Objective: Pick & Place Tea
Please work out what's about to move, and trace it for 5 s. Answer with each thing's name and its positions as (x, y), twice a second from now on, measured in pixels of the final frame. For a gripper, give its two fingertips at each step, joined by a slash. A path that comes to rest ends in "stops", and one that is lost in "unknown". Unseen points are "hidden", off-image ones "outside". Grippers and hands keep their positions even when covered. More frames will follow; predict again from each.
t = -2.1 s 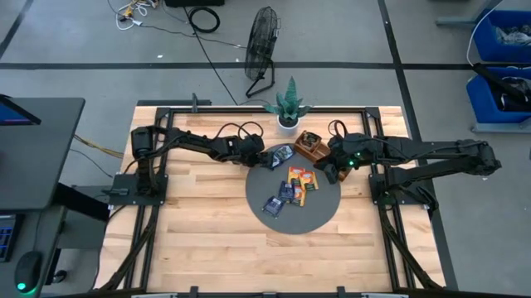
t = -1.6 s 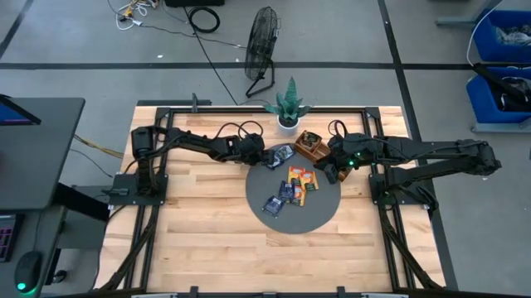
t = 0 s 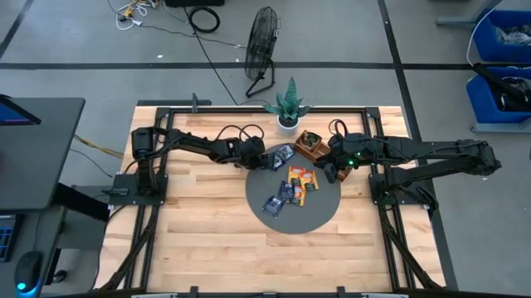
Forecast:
blue tea packet: (276, 161) (277, 161) (281, 163) (281, 166) (283, 166) (281, 165) (276, 165) (273, 163) (273, 160) (292, 158) (315, 157)
robot's left gripper: (263, 165)/(269, 165) (264, 165)/(271, 165) (268, 166)/(273, 166) (270, 165)/(270, 165) (275, 161)/(275, 161) (273, 160)/(273, 160) (266, 161)/(266, 161) (264, 157)/(264, 158) (264, 156)/(264, 156) (255, 133)/(257, 137) (253, 127)/(256, 132)
robot's right gripper: (313, 164)/(316, 160) (313, 164)/(316, 160) (313, 164)/(315, 160) (313, 162)/(315, 158) (312, 165)/(314, 161) (295, 155)/(297, 149) (274, 158)/(277, 148) (272, 161)/(274, 152) (272, 158)/(273, 157) (298, 138)/(298, 138) (320, 146)/(320, 146)

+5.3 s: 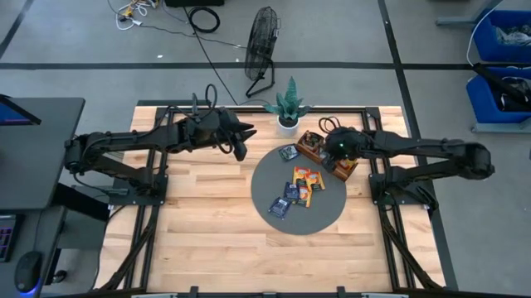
robot's left gripper: (254, 127)/(256, 131) (254, 128)/(257, 132) (255, 127)/(257, 132) (254, 129)/(256, 133) (256, 136)/(259, 141) (260, 148)/(262, 152) (268, 171)/(268, 178) (280, 189)/(277, 200) (283, 196)/(280, 206) (281, 198)/(278, 207) (280, 202)/(280, 204)
robot's right gripper: (326, 150)/(326, 150) (329, 147)/(329, 147) (331, 146)/(332, 145) (326, 140)/(333, 136) (316, 141)/(320, 133) (314, 148)/(317, 139) (312, 151)/(314, 142) (313, 161)/(315, 152) stops

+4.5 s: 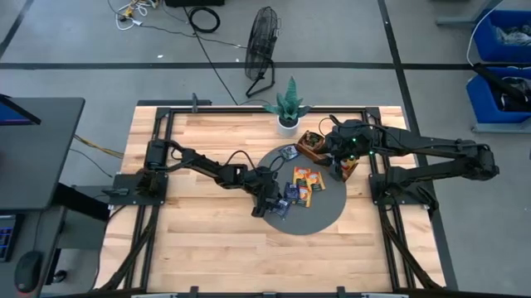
blue tea packet: (280, 208) (281, 208) (278, 199) (273, 182) (273, 164) (277, 163) (280, 161) (297, 157) (314, 152) (329, 154) (329, 153)
robot's left gripper: (281, 198)/(278, 207) (280, 202)/(280, 204) (281, 198)/(281, 198) (269, 184)/(269, 185) (269, 163)/(269, 163) (272, 163)/(272, 163) (273, 163)/(273, 163) (274, 162)/(275, 162) (267, 138)/(268, 139) (263, 133)/(264, 134) (265, 134)/(265, 135)
robot's right gripper: (313, 163)/(314, 153) (313, 162)/(315, 153) (313, 162)/(314, 153) (304, 162)/(303, 151) (292, 166)/(292, 155) (279, 174)/(277, 163) (282, 170)/(280, 163) (283, 167)/(283, 167) (303, 150)/(303, 150) (327, 150)/(327, 150) (330, 154)/(330, 154)

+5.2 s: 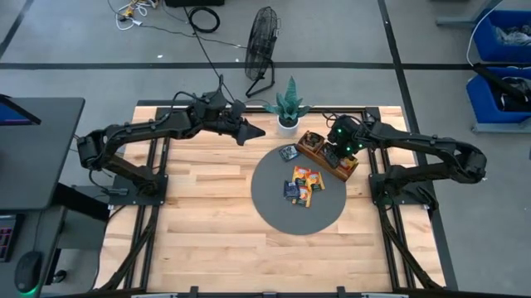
robot's left gripper: (264, 134)/(265, 135) (265, 134)/(265, 135) (265, 134)/(265, 135) (264, 136)/(264, 137) (266, 139)/(268, 145) (262, 147)/(265, 153) (258, 156)/(260, 162) (257, 160)/(258, 167) stops
robot's right gripper: (331, 154)/(331, 154) (329, 152)/(329, 152) (328, 153)/(331, 150) (326, 138)/(329, 132) (313, 158)/(316, 152) (296, 183)/(301, 179) (291, 187)/(296, 184) (291, 189)/(297, 186) (291, 189)/(296, 187) stops

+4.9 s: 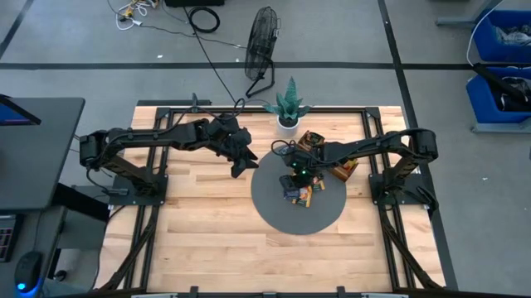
blue tea packet: (291, 190) (291, 190) (291, 191) (291, 192) (290, 188) (285, 172) (281, 162) (280, 160) (280, 159) (278, 156) (276, 154)
robot's left gripper: (257, 160)/(258, 167) (257, 160)/(258, 167) (257, 160)/(258, 167) (257, 160)/(258, 167) (257, 159)/(258, 167) (271, 161)/(268, 171) (276, 156)/(272, 166) (276, 152)/(273, 162) (276, 154)/(273, 162) (275, 159)/(275, 159) (272, 160)/(272, 160)
robot's right gripper: (287, 191)/(295, 189) (290, 184)/(299, 182) (289, 186)/(299, 183) (292, 184)/(294, 183) (291, 183)/(291, 183) (288, 166)/(288, 166) (283, 155)/(283, 155) (282, 153)/(282, 153) (282, 153)/(282, 153) (280, 151)/(281, 151) (279, 143)/(281, 147)

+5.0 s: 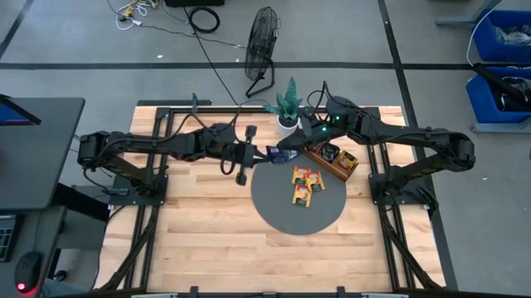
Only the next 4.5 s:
blue tea packet: (276, 154) (275, 159) (274, 162) (275, 164) (275, 165) (275, 167) (306, 153) (329, 148) stops
robot's right gripper: (279, 143)/(281, 147) (285, 138)/(283, 136) (291, 144)/(294, 142) (283, 158)/(285, 153) (280, 160)/(282, 154) (280, 159)/(280, 159) (314, 144)/(314, 144) (334, 144)/(334, 144) (333, 149)/(333, 149) (334, 151)/(334, 151)

